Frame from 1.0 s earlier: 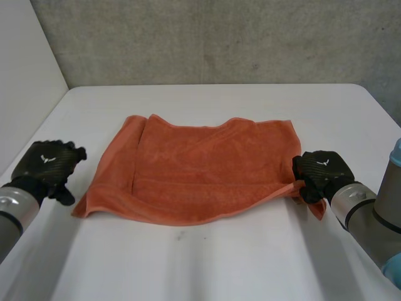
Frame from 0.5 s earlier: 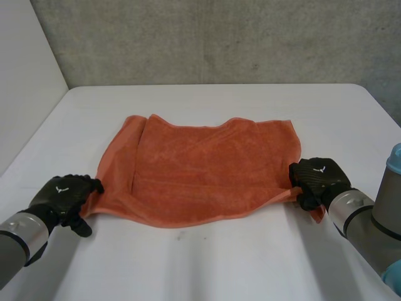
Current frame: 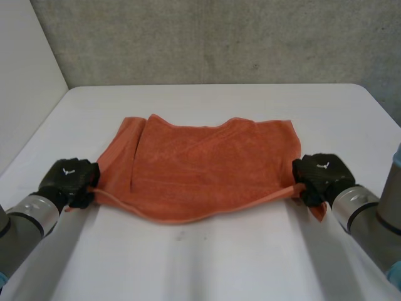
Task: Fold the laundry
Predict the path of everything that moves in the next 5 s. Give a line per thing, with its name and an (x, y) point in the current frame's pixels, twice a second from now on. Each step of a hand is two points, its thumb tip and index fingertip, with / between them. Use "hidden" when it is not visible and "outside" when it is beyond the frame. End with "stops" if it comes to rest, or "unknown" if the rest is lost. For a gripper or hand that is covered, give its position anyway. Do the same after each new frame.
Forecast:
orange towel: (200, 170) (210, 178) (205, 117) (199, 56) (204, 158) (206, 159) (213, 189) (214, 165) (216, 171) (216, 171) (219, 170)
left black-gloved robot hand: (89, 199)/(95, 184) (46, 191)/(53, 177) (50, 137)/(57, 121) (55, 83)/(60, 66) (92, 183)/(98, 169) (84, 198)/(91, 184) (77, 208)/(91, 189) (111, 145)/(122, 128) (111, 144)/(131, 94) (118, 173)/(129, 115) (119, 179)/(128, 121)
right black-gloved robot hand: (305, 196)/(298, 181) (364, 210)/(340, 182) (357, 145)/(340, 121) (350, 81)/(341, 59) (320, 198)/(315, 179) (337, 194)/(331, 181) (372, 200)/(356, 182) (325, 144)/(316, 126) (335, 152)/(327, 104) (338, 192)/(329, 163) (347, 192)/(342, 177)

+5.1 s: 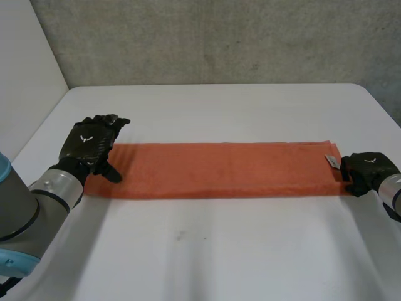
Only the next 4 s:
orange towel: (220, 170) (262, 176) (224, 175) (212, 178) (200, 173) (189, 177) (187, 181) stops
left black-gloved robot hand: (119, 179)/(128, 121) (120, 181)/(129, 122) (119, 181)/(128, 123) (120, 183)/(129, 125) (121, 184)/(131, 126) (141, 166)/(152, 103) (154, 159)/(168, 96) (155, 169)/(169, 109) (155, 177)/(170, 120)
right black-gloved robot hand: (349, 189)/(345, 178) outside (230, 146)/(206, 114) (239, 192)/(220, 154) (221, 188)/(206, 164) (195, 171)/(178, 126) (210, 168)/(195, 114) (220, 173)/(204, 123) (227, 177)/(212, 131)

